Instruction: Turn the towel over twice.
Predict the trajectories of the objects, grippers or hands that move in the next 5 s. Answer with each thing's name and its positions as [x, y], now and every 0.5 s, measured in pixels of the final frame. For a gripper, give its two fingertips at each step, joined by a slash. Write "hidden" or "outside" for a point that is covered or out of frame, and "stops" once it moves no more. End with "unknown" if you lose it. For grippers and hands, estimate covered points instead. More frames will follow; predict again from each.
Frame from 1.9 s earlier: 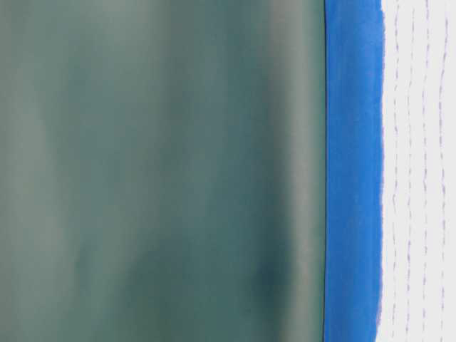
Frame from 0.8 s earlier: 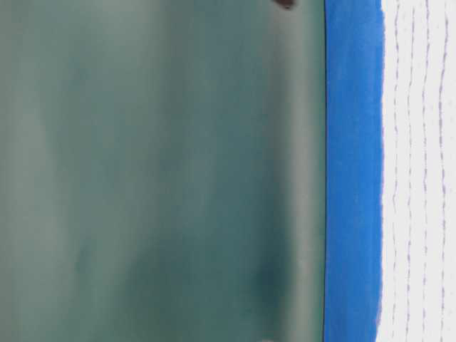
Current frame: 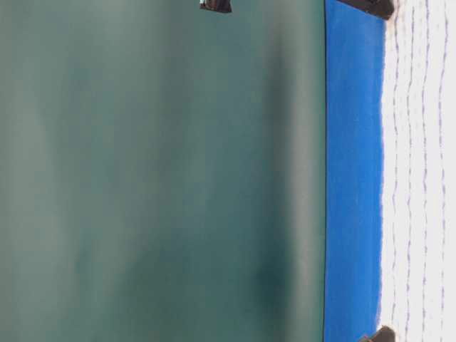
white towel with blue stripes: [420, 171] [419, 172] [379, 172] [324, 175] [269, 177] [313, 178] [382, 173] [412, 172] stops
left gripper: [385, 327]/[393, 333] [378, 326]/[386, 331] [297, 333]/[304, 336] [232, 331]/[238, 334] [167, 329]/[173, 331] [232, 331]/[239, 333] outside outside outside outside outside
right gripper: [388, 19]/[393, 11] [383, 19]/[388, 12] [303, 21]/[308, 16] [237, 15]/[242, 10] [172, 8]/[176, 4] outside outside outside outside outside outside

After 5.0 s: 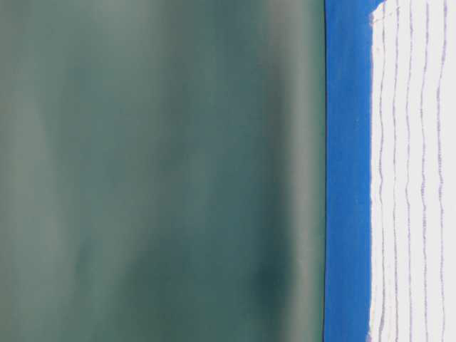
white towel with blue stripes: [414, 172] [414, 172] [414, 172] [414, 172] [414, 173] [401, 176] [373, 178] [303, 177] [239, 175] [302, 175] [384, 179]
left gripper: outside outside outside [353, 328]/[363, 333] [373, 326]/[380, 331] [345, 324]/[351, 329] [294, 319]/[299, 323] [205, 305]/[211, 308] [126, 293]/[132, 295] [249, 323]/[256, 326] outside
right gripper: outside outside outside [361, 27]/[367, 21] [372, 27]/[377, 21] [348, 31]/[352, 25] [301, 34]/[305, 29] [209, 34]/[213, 29] [125, 33]/[129, 29] [223, 1]/[227, 0] outside

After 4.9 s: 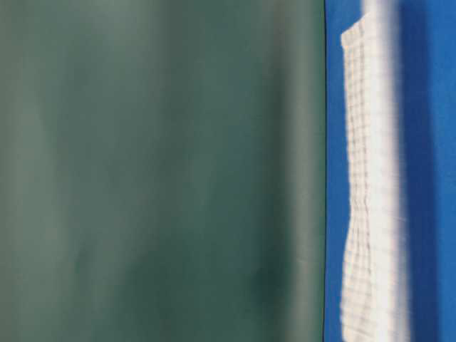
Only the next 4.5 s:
white towel with blue stripes: [375, 182] [413, 172] stops

